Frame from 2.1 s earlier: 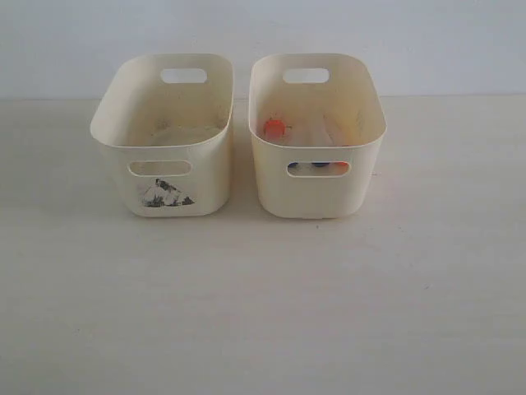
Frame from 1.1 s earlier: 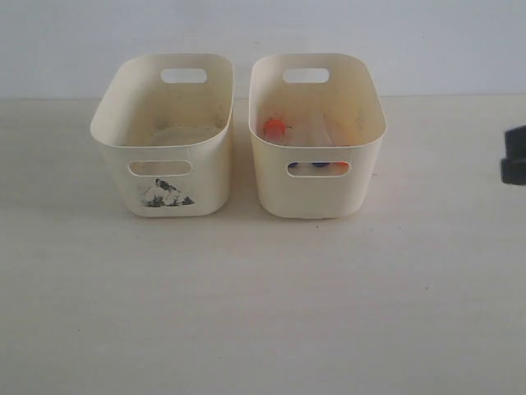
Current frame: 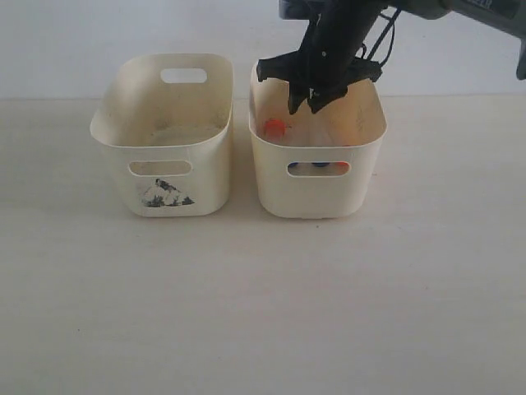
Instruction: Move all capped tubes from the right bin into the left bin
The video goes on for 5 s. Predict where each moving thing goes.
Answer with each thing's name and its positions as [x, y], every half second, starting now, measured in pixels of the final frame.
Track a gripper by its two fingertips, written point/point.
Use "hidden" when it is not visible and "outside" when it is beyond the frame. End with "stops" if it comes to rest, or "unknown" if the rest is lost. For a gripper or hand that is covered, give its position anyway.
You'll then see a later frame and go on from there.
blue-capped clear tube: [318, 145] [320, 145] [318, 147] [314, 149] [312, 148] [312, 146] [315, 114] [289, 41] [245, 35] [201, 58] hidden
blue-capped clear tube: [296, 146] [297, 147] hidden hidden hidden hidden hidden [321, 155] [327, 155] stops
robot's right gripper: [288, 110]/[311, 109] [288, 114]/[323, 111] [295, 141]/[329, 139] [305, 144]/[306, 144] [295, 142]/[319, 142] [298, 155]/[321, 154] [297, 125]/[320, 125] [283, 28]/[311, 31] [191, 36]/[220, 45] [162, 48]/[193, 58] [158, 96]/[195, 101]

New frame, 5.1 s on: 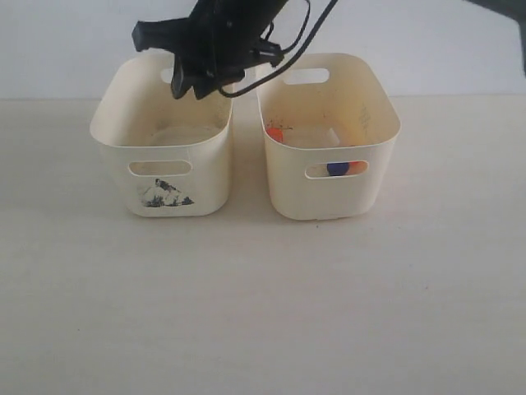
plain cream plastic bin: [326, 137] [326, 137] [326, 137] [332, 135] [336, 132] [326, 137] [330, 137] stops
blue-capped clear tube: [327, 155] [327, 155] [327, 155] [329, 153] [330, 151] [314, 155] hidden hidden hidden [321, 150] hidden
robot's right gripper: [169, 89]/[191, 91] [321, 45]/[324, 45] [313, 129]/[343, 123] [316, 147]/[355, 137] [320, 151]/[358, 141] [298, 116]/[338, 112] [301, 139]/[339, 135] [301, 154]/[338, 150] [299, 169]/[337, 166] [306, 176]/[329, 174] [305, 99]/[332, 97]

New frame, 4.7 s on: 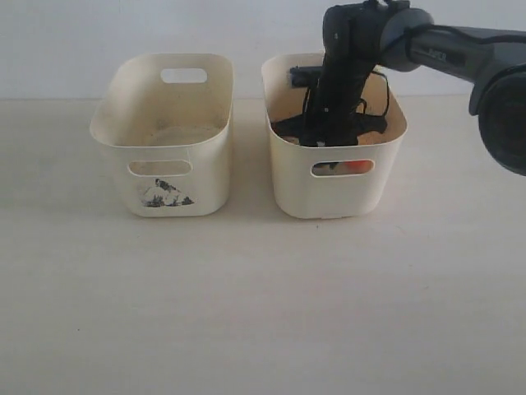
robot's right gripper: [305, 163]/[329, 161] [295, 66]/[324, 67] [154, 37]/[189, 46] [133, 116]/[168, 117] [297, 61]/[300, 60] [330, 111]/[333, 110] [318, 131]/[359, 113] [324, 143]/[354, 129] [319, 153]/[360, 135] [321, 151]/[364, 133] [322, 153]/[365, 136]

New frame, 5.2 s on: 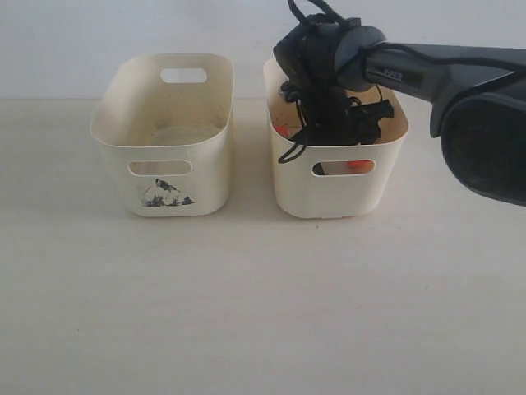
orange-capped clear tube: [345, 149] [345, 149] [345, 149] [345, 149] [345, 149] [344, 156] [344, 162] [346, 163] stops
robot's right gripper: [323, 172]/[365, 154] [326, 176]/[361, 161] [339, 164]/[352, 157] [327, 158]/[362, 138] [326, 166]/[359, 146] [331, 164]/[338, 160] [331, 149]/[361, 132] [333, 170]/[370, 149] [345, 170]/[367, 156] [349, 168]/[367, 156] [352, 124]/[352, 124]

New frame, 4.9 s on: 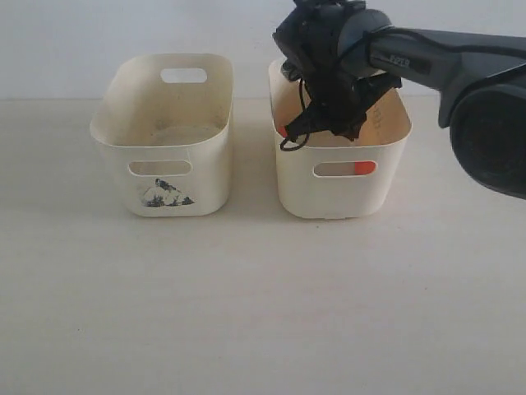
plain cream plastic bin: [338, 137] [338, 137] [338, 137] [352, 135] [355, 133] [353, 134] [352, 136] [339, 138] stops
orange-capped clear tube: [348, 165] [348, 165] [348, 165] [363, 163] [360, 163] [353, 166] [345, 170] [334, 172] [331, 170] [328, 153] [317, 77]
orange-capped clear tube: [287, 146] [287, 146] [287, 146] [300, 144] hidden hidden hidden hidden [288, 149] stops
robot's right gripper: [352, 133]/[352, 133] [335, 141]/[364, 127] [330, 167]/[364, 151] [348, 169]/[380, 152] [361, 169]/[379, 158] [351, 158]/[368, 150] [354, 139]/[361, 136] [309, 166]/[344, 150] [311, 188]/[345, 171] [326, 177]/[345, 169] [323, 82]/[347, 76]

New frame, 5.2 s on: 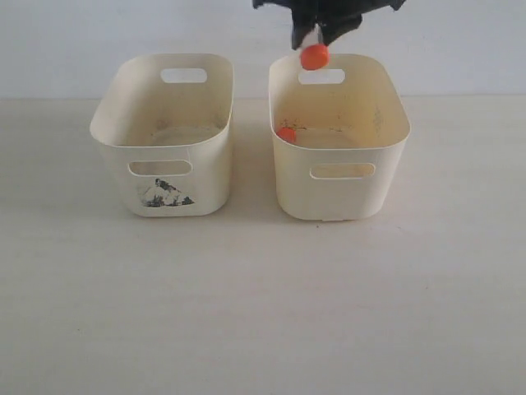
orange-capped clear tube: [312, 46] [199, 46] [163, 113] [161, 172] stops
robot's right gripper: [284, 41]/[310, 42] [162, 40]/[191, 48] [125, 86]/[153, 91] [140, 106]/[160, 107] [278, 51]/[279, 51] [329, 76]/[329, 76] [283, 115]/[317, 122] [279, 117]/[310, 128] [290, 111]/[317, 127] [284, 119]/[310, 135] [278, 113]/[304, 129]

